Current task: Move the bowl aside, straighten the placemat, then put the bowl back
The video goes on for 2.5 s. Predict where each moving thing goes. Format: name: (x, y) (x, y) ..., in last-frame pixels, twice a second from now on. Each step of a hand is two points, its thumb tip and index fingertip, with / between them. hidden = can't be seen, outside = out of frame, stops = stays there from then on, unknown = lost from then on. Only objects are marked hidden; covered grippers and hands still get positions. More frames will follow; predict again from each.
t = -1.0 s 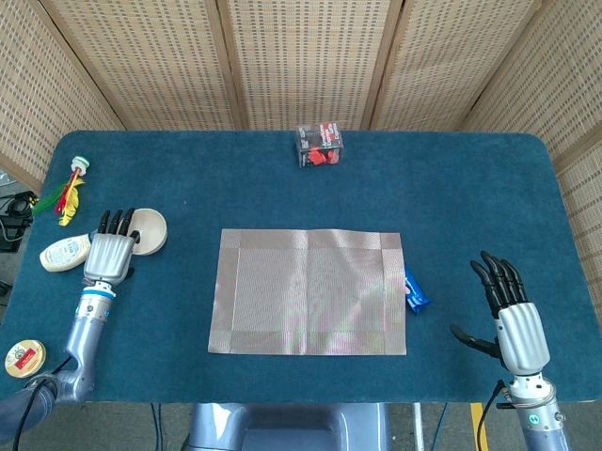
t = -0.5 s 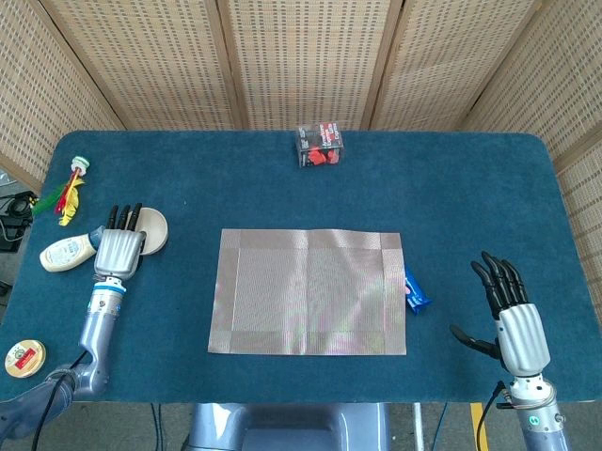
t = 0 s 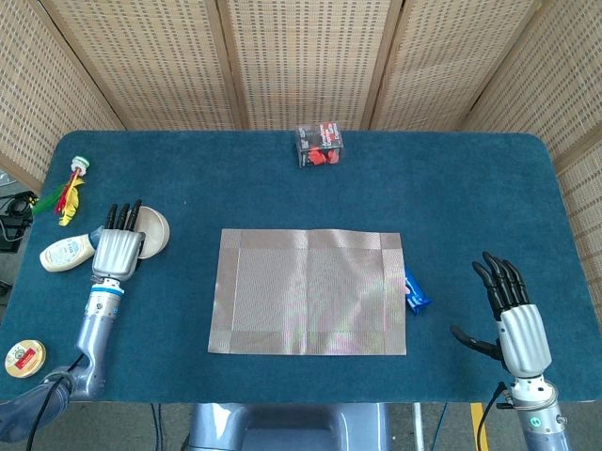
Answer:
beige bowl: (146, 232) (200, 252) (249, 275) (277, 283) (281, 280) (275, 274)
left robot hand: (143, 234)/(139, 200) (195, 254)/(200, 218) (246, 277)/(259, 242) (277, 283)/(289, 251) (275, 278)/(284, 251) (241, 292)/(263, 252)
right robot hand: (451, 328)/(474, 263) (454, 327)/(477, 262) (458, 325)/(483, 261) stops

